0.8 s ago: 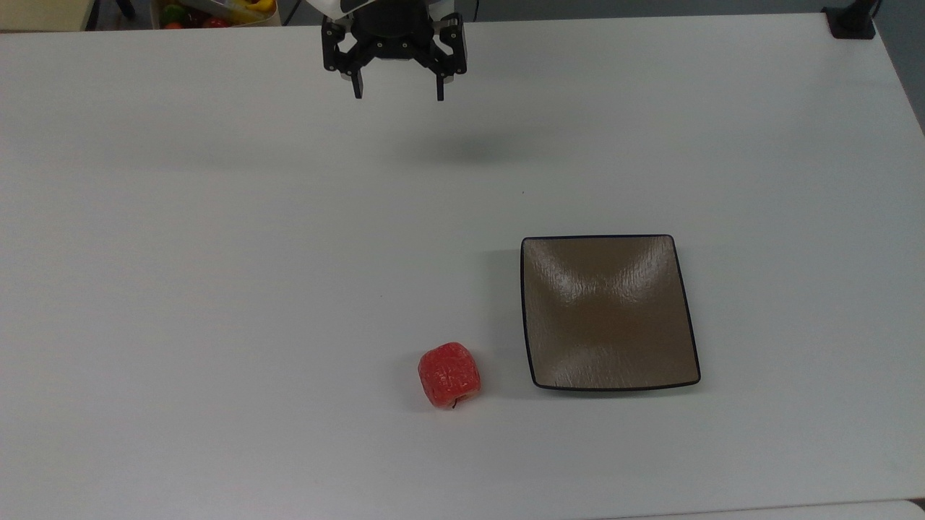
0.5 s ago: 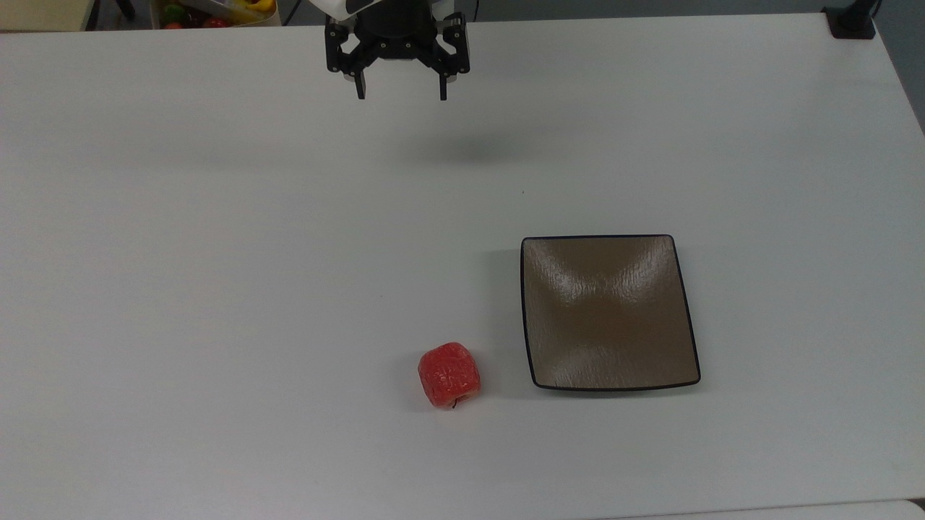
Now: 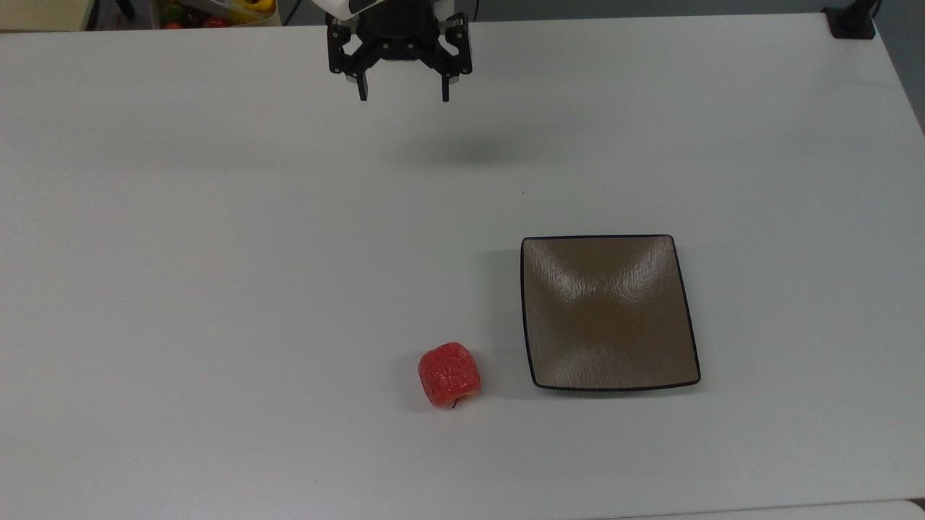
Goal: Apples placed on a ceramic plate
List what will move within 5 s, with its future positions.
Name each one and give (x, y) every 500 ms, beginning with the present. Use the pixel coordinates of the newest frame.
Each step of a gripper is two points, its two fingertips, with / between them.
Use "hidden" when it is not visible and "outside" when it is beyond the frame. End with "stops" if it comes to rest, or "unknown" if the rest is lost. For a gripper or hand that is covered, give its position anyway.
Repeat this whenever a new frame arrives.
red apple: (449, 376) (449, 376) (449, 376) (449, 376) (449, 378) (452, 380) (516, 329) (579, 300) (593, 304) stops
gripper: (366, 95)/(441, 96) (388, 183)/(463, 178) (410, 292)/(481, 282) (405, 357)/(470, 345) (415, 376)/(461, 365) (419, 381)/(463, 371) (471, 333)/(522, 322) (555, 300)/(598, 286) (539, 299)/(597, 280) (517, 265)/(581, 254) (474, 194)/(541, 189)

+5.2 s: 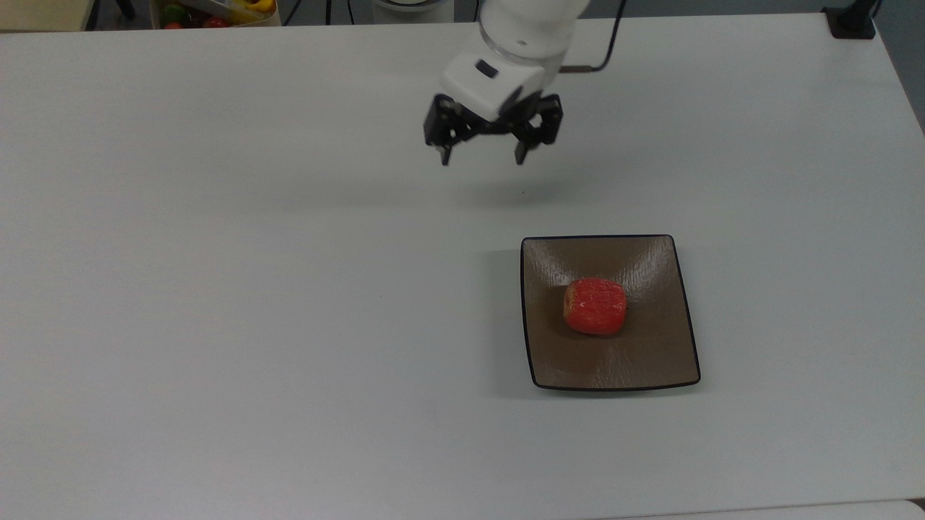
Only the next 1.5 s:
gripper: (448, 161)/(516, 160) (377, 110)/(451, 118) (363, 95)/(439, 105) (363, 95)/(438, 104)

